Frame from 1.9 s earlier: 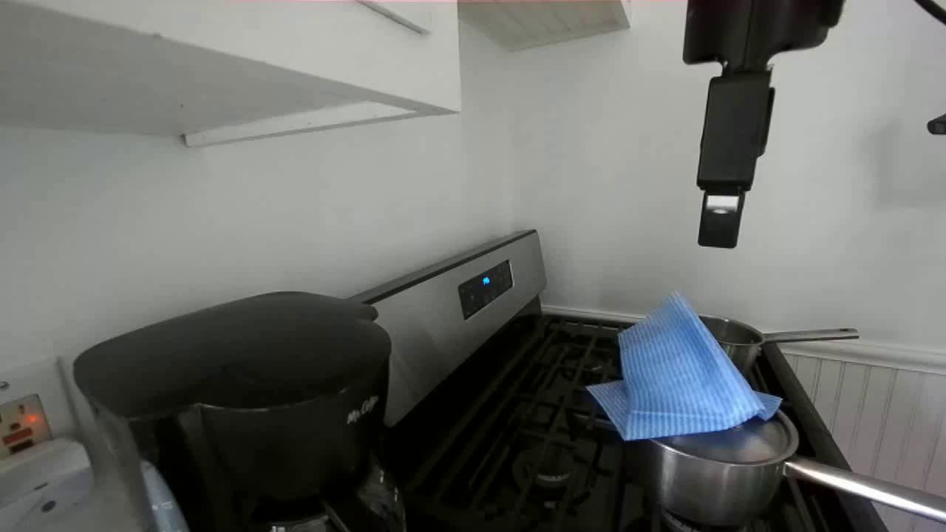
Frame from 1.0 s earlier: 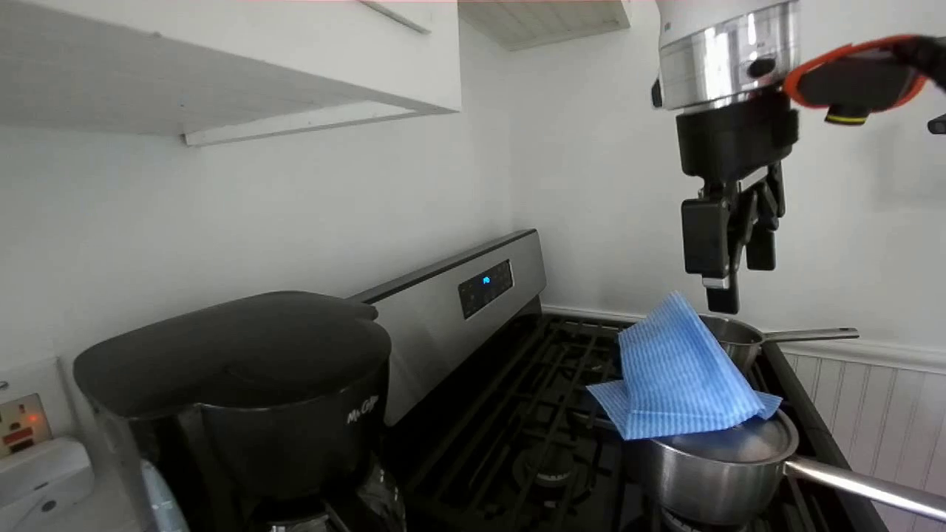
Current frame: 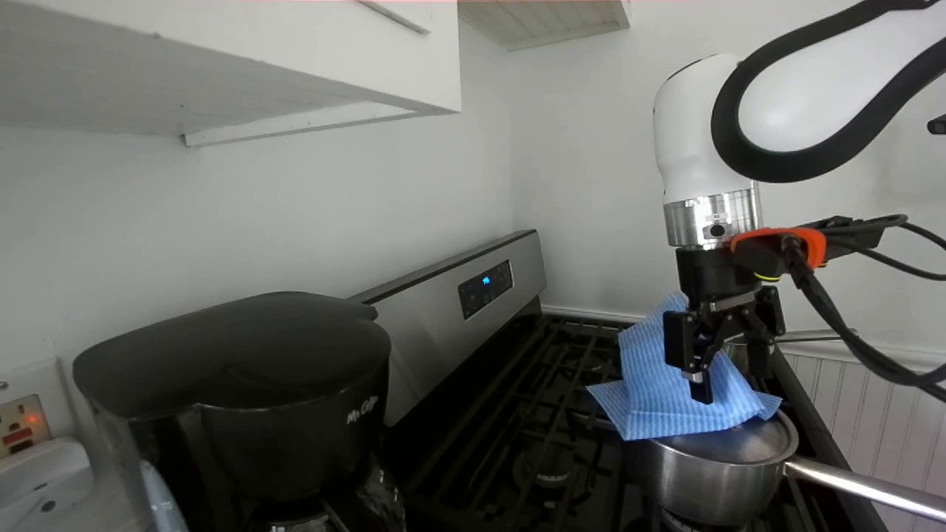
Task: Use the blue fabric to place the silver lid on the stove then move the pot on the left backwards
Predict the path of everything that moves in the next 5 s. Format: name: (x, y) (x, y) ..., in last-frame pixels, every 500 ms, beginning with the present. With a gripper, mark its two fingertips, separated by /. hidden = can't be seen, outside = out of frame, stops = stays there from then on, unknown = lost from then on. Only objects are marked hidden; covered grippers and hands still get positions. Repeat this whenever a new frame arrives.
blue striped fabric: (678, 378) (673, 383) (667, 382) (660, 368) (653, 343) (649, 329) (631, 317) (610, 316) (598, 339) (600, 358) (600, 368)
silver lid: (711, 423) (707, 424) (701, 424) (692, 414) (683, 387) (677, 372) (647, 348) (616, 338) (601, 358) (604, 375) (607, 385)
gripper: (760, 376)/(705, 399) (717, 395)/(669, 407) (698, 401)/(679, 406) (688, 398)/(683, 399) (671, 359)/(666, 360) (671, 353)/(665, 354) (646, 327)/(640, 327) (614, 325)/(609, 325) (600, 348)/(595, 348) (608, 367)/(603, 367) (606, 377)/(601, 377)

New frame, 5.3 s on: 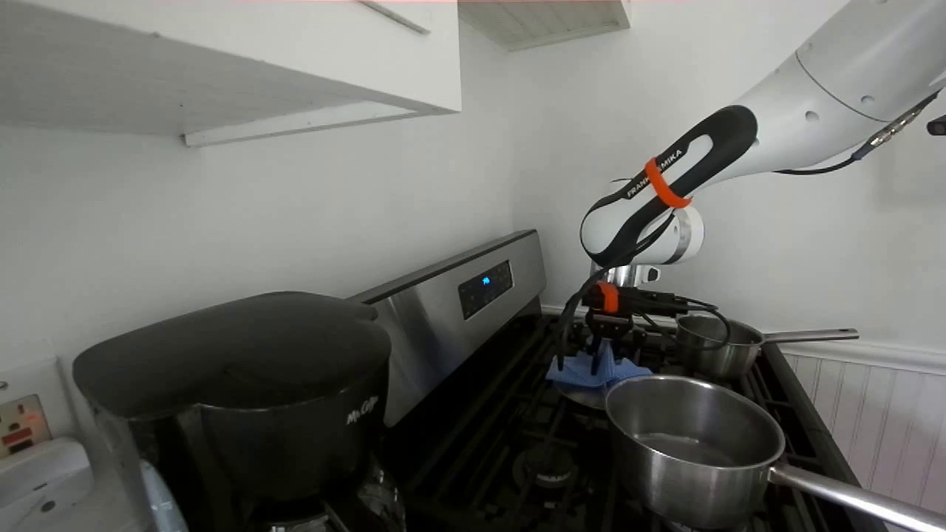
large steel saucepan: (712, 458) (712, 458) (712, 458) (712, 458) (712, 458) (712, 458) (709, 455) (703, 452) (695, 449) (685, 448) (668, 445)
gripper: (610, 376)/(595, 374) (622, 362)/(583, 357) (636, 345)/(585, 341) (674, 347)/(613, 350) (680, 380)/(612, 382) (655, 401)/(588, 397) (626, 423)/(584, 418) (606, 423)/(598, 422) (601, 421)/(596, 420) (591, 417)/(586, 416) (576, 414)/(572, 413)

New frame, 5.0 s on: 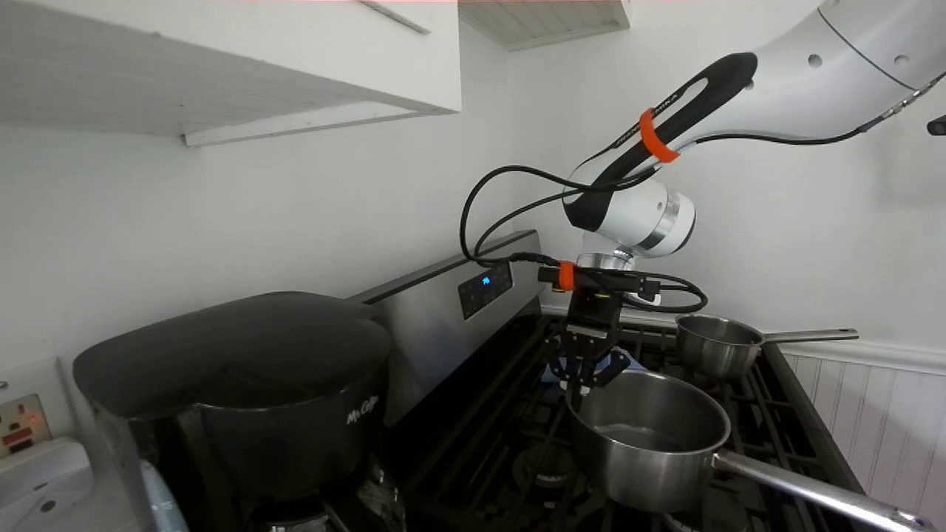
large steel saucepan: (668, 445) (648, 441) (628, 437) (612, 432) (603, 428) stops
gripper: (576, 414)/(572, 413) (559, 411)/(556, 410) (541, 409)/(538, 407) (532, 399)/(528, 398) (528, 397)/(525, 396) (529, 395)/(525, 394) (527, 394)/(524, 393) (532, 391)/(514, 383) (549, 360)/(508, 343) (589, 319)/(535, 309) (629, 272)/(572, 275)

